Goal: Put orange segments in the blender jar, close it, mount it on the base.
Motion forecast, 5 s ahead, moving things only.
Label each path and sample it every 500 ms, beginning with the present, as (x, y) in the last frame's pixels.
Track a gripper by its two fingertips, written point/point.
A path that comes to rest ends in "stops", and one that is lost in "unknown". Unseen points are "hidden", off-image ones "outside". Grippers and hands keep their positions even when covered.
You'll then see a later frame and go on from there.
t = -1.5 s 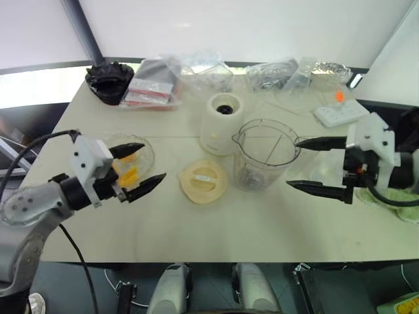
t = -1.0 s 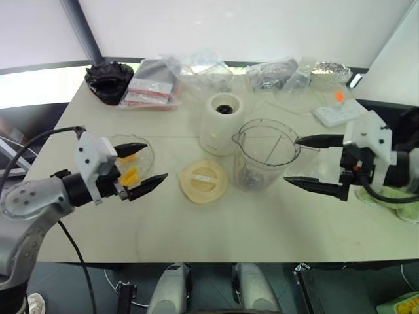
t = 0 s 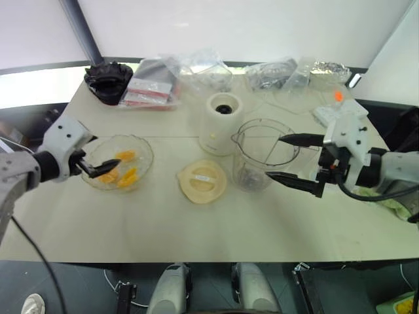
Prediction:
orange segment: (128, 177) (128, 177) (128, 177) (128, 177) (128, 177) (128, 177) (125, 177) (126, 173) (136, 147) (146, 92) (209, 92)
left gripper: (121, 160)/(98, 137) (128, 166)/(109, 146) (136, 172)/(120, 156) (143, 178)/(131, 164) (141, 179)/(127, 165) (138, 179)/(123, 166) (134, 182)/(124, 171) (133, 180)/(128, 173) (147, 150)/(142, 146) (158, 95)/(154, 91) (221, 97)/(217, 92)
right gripper: (265, 173)/(278, 139) (261, 176)/(274, 141) (257, 178)/(270, 144) (255, 179)/(268, 145) (256, 176)/(270, 143) (256, 173)/(272, 140) (257, 171)/(274, 138) (257, 168)/(275, 135) (253, 167)/(270, 134) (250, 164)/(268, 132) (269, 168)/(295, 143)

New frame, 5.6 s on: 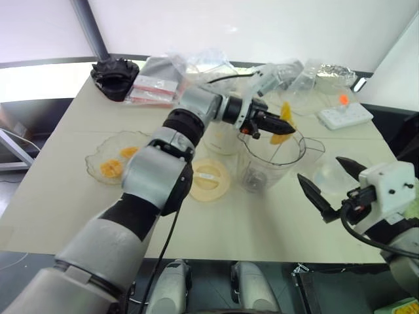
orange segment: (283, 124) (259, 179) (259, 179) (257, 179) stops
left gripper: (295, 131)/(291, 125) (297, 142)/(287, 124) (294, 145)/(288, 123) (270, 148)/(261, 126) (239, 173)/(230, 148) (225, 182)/(215, 155) (222, 180)/(211, 154) stops
right gripper: (297, 173)/(336, 157) (302, 176)/(342, 161) (301, 177)/(340, 163) (325, 181)/(360, 171) (353, 182)/(382, 176) (368, 183)/(393, 177) (371, 180)/(394, 174) (362, 175)/(386, 169) (361, 174)/(381, 168) (359, 172)/(376, 167) (362, 168)/(369, 166)

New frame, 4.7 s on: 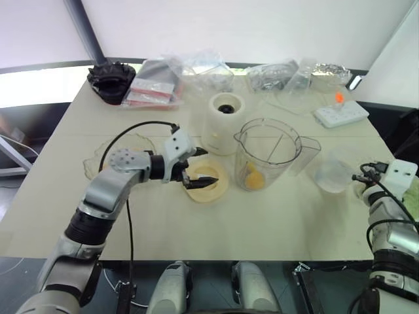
clear plastic measuring cup: (340, 169) (337, 167) (332, 160) (331, 137) (339, 106) (333, 95) (325, 99) (319, 106) (316, 108) (328, 115) (332, 136)
left gripper: (219, 179)/(208, 152) (220, 180)/(209, 153) (221, 181)/(210, 153) (222, 181)/(212, 153) (224, 170)/(211, 145) (226, 164)/(211, 139) (228, 167)/(214, 142) (229, 169)/(214, 144) (228, 169)/(215, 143) (228, 169)/(214, 143) (225, 170)/(210, 145)
right gripper: (363, 169)/(371, 167) (362, 167)/(368, 165) (358, 159)/(364, 156) (360, 133)/(365, 131) (372, 98)/(378, 95) (365, 79)/(372, 76) (355, 78)/(361, 74) (349, 83)/(356, 79) (347, 86)/(353, 83) (359, 103)/(365, 99) (359, 133)/(365, 131)

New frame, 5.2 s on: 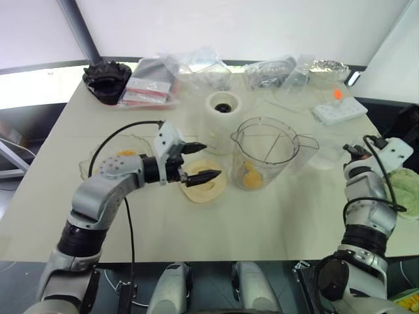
clear plastic measuring cup: (329, 147) (329, 157) (328, 158) (327, 158) (330, 159) (333, 160) stops
beige blender lid: (204, 181) (204, 181) (204, 181) (204, 181) (204, 181) (204, 181) (204, 181) (204, 181) (207, 181) (209, 181) (209, 168)
left gripper: (222, 171)/(208, 147) (219, 172)/(204, 147) (219, 172)/(204, 147) (219, 173)/(205, 147) (210, 178)/(202, 151) (200, 183)/(199, 154) (201, 184)/(205, 167) (209, 182)/(211, 171) (210, 183)/(213, 172) (212, 182)/(213, 175) (211, 169)/(211, 161)
right gripper: (353, 147)/(359, 145) (354, 160)/(360, 158) (349, 162)/(368, 160) (339, 169)/(363, 167) (314, 176)/(341, 174) (288, 183)/(318, 181) (279, 192)/(308, 188) (278, 194)/(308, 191) (280, 191)/(311, 188) (284, 187)/(316, 184) (289, 179)/(321, 177)

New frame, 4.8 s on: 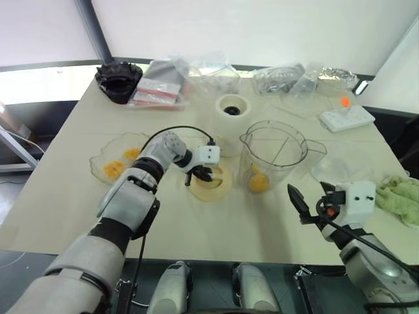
orange segment: (254, 178) (254, 178) (254, 178) (254, 178) (245, 180) (231, 182) (217, 185) (219, 185) stops
beige blender lid: (209, 180) (207, 150) (203, 131) (200, 126) (205, 130) (216, 134) (227, 139) (226, 146) (225, 148) (227, 147) (229, 147)
clear blender jar: (265, 156) (265, 156) (265, 156) (267, 155) (258, 156) (241, 160) (225, 163) (226, 164) (226, 164) stops
left gripper: (212, 181)/(213, 174) (210, 151)/(207, 143) (206, 132)/(202, 123) (202, 128)/(198, 118) (207, 131)/(204, 121) (218, 135)/(217, 124) (229, 140)/(230, 128) (229, 147)/(230, 136) (228, 150)/(229, 139) (231, 149)/(232, 139) (233, 149)/(232, 139)
right gripper: (288, 184)/(320, 182) (291, 172)/(322, 169) (291, 161)/(321, 159) (293, 156)/(310, 154) (285, 155)/(294, 153) (270, 155)/(278, 154) (255, 156)/(262, 154) (256, 158)/(263, 156) (257, 159)/(263, 157) stops

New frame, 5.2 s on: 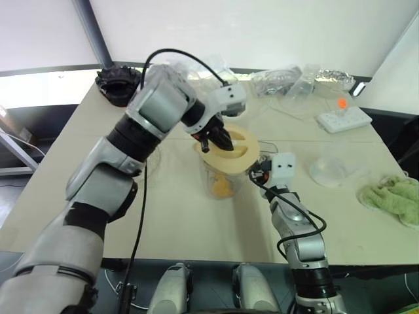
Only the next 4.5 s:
orange segment: (221, 186) (219, 184) (228, 169) (237, 153) (251, 97) (230, 80) (225, 83) (219, 93) (223, 100) (221, 100)
beige blender lid: (228, 148) (225, 145) (238, 125) (251, 104) (270, 20) (236, 5) (230, 10) (225, 20) (228, 35) (224, 35)
clear blender jar: (229, 164) (227, 162) (238, 145) (250, 127) (264, 60) (236, 48) (230, 52) (224, 62) (228, 71) (225, 71)
left gripper: (233, 150)/(232, 140) (236, 152)/(230, 133) (209, 146)/(199, 130) (182, 141)/(167, 126) (183, 141)/(166, 128) (179, 149)/(162, 136) (175, 149)/(157, 136) (180, 149)/(162, 135) stops
right gripper: (259, 160)/(266, 158) (257, 158)/(263, 156) (270, 140)/(276, 139) (283, 123)/(289, 121) (307, 47)/(314, 44) (267, 39)/(274, 37) (259, 43)/(266, 41) (255, 53)/(262, 51) (258, 65)/(265, 63) (247, 82)/(276, 78)

